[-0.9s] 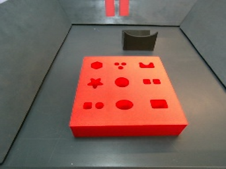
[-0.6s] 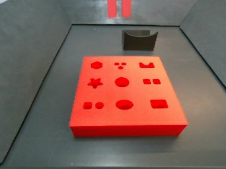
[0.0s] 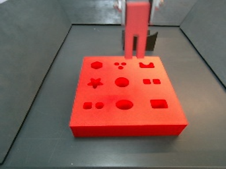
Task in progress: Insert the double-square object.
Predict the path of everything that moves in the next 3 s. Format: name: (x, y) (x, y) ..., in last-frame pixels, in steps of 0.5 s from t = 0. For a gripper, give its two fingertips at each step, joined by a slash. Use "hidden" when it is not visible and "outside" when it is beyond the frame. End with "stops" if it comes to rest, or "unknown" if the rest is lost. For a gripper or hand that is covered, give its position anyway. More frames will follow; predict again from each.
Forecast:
red double-square peg: (136, 28) (150, 45) (161, 47) (161, 55) (159, 61) (156, 65) (155, 72)
gripper: (145, 22)/(125, 23) (160, 39)/(141, 40) (171, 41)/(152, 43) (168, 53)/(151, 54) (165, 59)/(147, 60) (168, 58)/(151, 59) (163, 68)/(147, 68)

